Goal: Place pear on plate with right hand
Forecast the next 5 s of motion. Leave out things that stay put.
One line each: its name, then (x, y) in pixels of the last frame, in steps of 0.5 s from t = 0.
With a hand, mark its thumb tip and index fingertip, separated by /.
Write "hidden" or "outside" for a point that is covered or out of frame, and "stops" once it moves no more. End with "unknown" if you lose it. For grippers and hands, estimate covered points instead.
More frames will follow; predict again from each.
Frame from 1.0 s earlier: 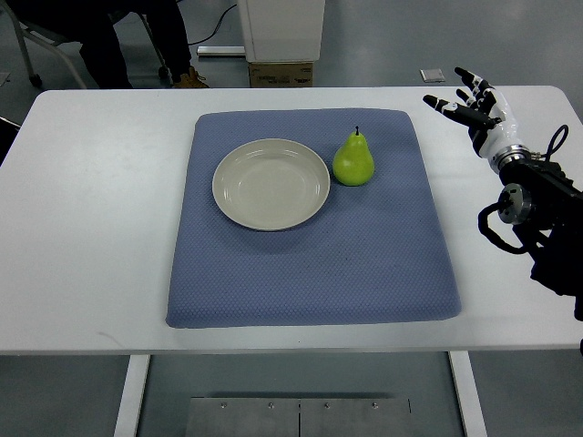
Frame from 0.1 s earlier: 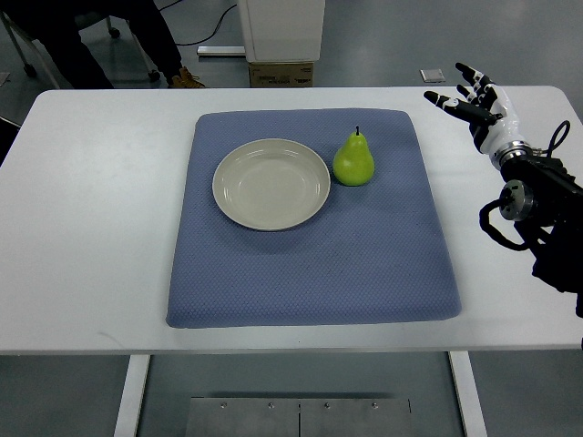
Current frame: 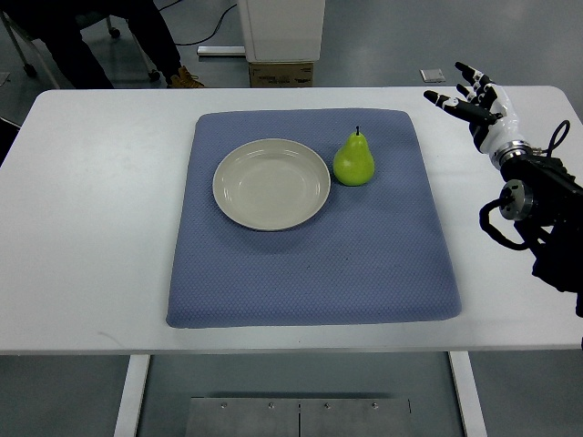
green pear: (353, 161) (353, 161) (353, 161) (353, 161) (353, 161) (353, 161) (353, 161) (353, 161) (353, 163) (351, 167) (341, 142)
right robot hand: (424, 94)/(455, 64) (420, 91)/(451, 60) (413, 91)/(443, 58) (374, 108)/(397, 64) (320, 132)/(332, 74) (329, 143)/(341, 85) (339, 162)/(353, 108) (343, 176)/(356, 122) (343, 183)/(356, 134) (345, 180)/(359, 141) (335, 154)/(348, 115)

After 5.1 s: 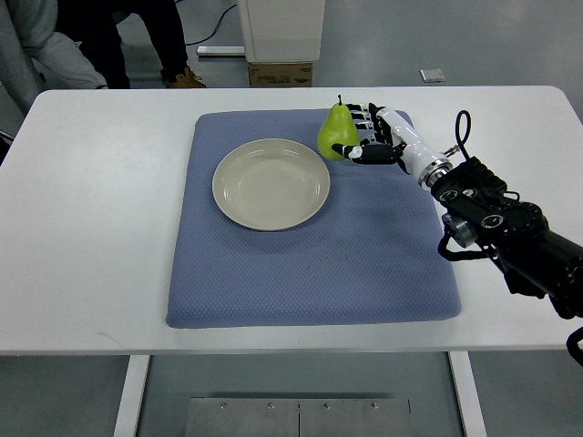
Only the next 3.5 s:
green pear: (338, 135) (312, 134) (286, 144) (271, 172) (285, 172) (293, 177) stops
right robot hand: (332, 147)/(345, 106) (307, 147)/(319, 105) (283, 158)/(292, 113) (269, 185)/(274, 140) (281, 186)/(288, 141) (283, 192)/(288, 137) (325, 163)/(338, 111) (383, 119)/(409, 75)

